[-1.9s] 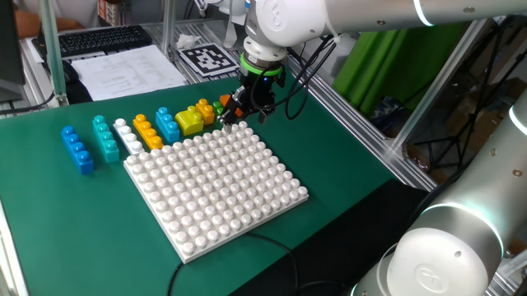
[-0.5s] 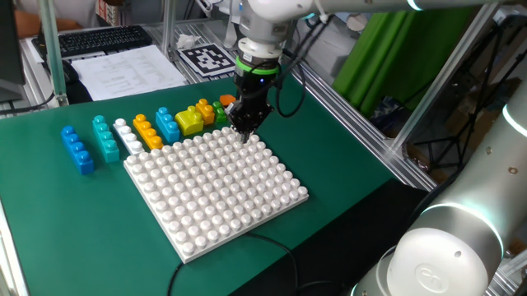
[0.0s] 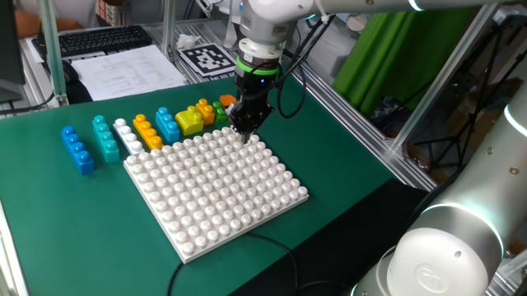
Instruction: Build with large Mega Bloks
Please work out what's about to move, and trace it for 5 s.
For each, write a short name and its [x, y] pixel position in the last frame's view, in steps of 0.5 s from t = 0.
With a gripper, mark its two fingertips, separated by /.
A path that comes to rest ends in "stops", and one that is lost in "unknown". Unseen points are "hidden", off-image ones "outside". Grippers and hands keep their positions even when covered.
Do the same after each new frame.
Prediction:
gripper: [241, 143]/[241, 143] [240, 136]/[240, 136] [237, 111]/[237, 111] [239, 90]/[239, 90] [246, 86]/[246, 86] [248, 88]/[248, 88] [249, 91]/[249, 91] [245, 90]/[245, 90] [239, 89]/[239, 89] stops

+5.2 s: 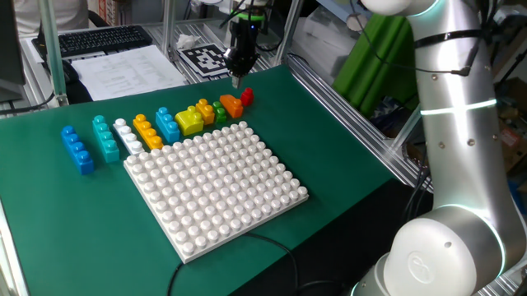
gripper: [237, 89]/[237, 89] [237, 91]/[237, 91] [232, 83]/[237, 83] [233, 76]/[244, 74] [242, 74]/[251, 71] [247, 72]/[255, 70] [246, 78]/[254, 76] [246, 83]/[254, 80] [247, 81]/[255, 78] [245, 86]/[253, 84] [245, 86]/[253, 84]

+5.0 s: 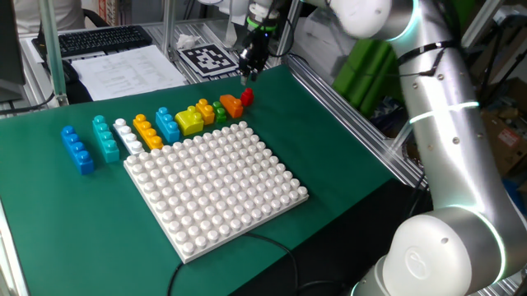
gripper: [245, 86]/[253, 83] [246, 87]/[253, 84] [245, 88]/[252, 85] [245, 90]/[253, 87] [245, 92]/[252, 89] [245, 94]/[252, 90] stops

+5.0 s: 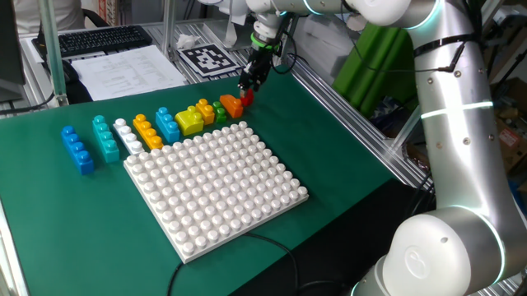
small red block: [247, 97] [247, 97] [247, 97] [247, 97] [247, 97] [247, 97] [249, 97] [251, 85] [250, 81] [246, 84] [243, 93]
gripper: [244, 97]/[255, 93] [244, 98]/[255, 93] [244, 98]/[256, 93] [242, 97]/[253, 92] [243, 102]/[254, 96] [243, 100]/[252, 96] [247, 98]/[252, 96] [249, 87]/[254, 85] [248, 83]/[254, 81] [241, 87]/[247, 86] [238, 99]/[245, 96]

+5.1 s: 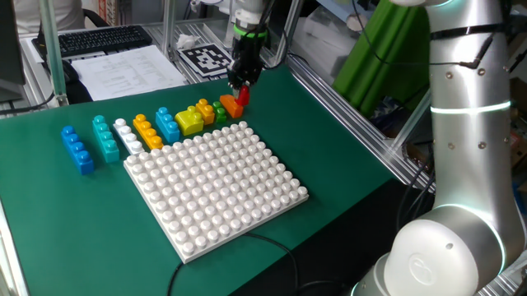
small red block: [243, 95] [242, 100] [240, 105] [239, 110] [238, 110] [237, 110] [242, 115] [247, 121] [251, 124] stops
gripper: [238, 99]/[245, 97] [236, 108]/[243, 106] [234, 112]/[241, 110] [235, 113]/[242, 110] [235, 113]/[242, 111] [233, 112]/[241, 111] [245, 118]/[252, 117] [246, 122]/[253, 120] [245, 125]/[252, 123] stops

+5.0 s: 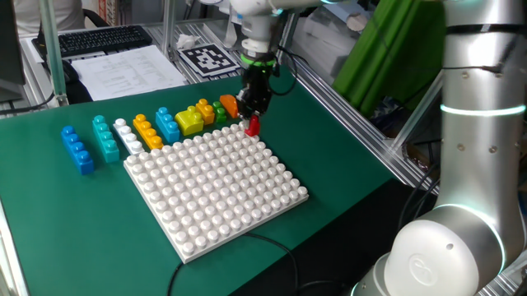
small red block: [252, 126] [254, 127] [256, 128] [257, 129] [257, 130] [257, 134] stops
gripper: [248, 129]/[255, 126] [252, 129]/[259, 126] [255, 131]/[262, 128] [254, 131]/[260, 129] [252, 133]/[258, 130] [252, 136]/[259, 133] [252, 140]/[259, 137] [252, 140]/[259, 137] [250, 141]/[260, 137] [247, 139]/[262, 133] [248, 130]/[258, 127]

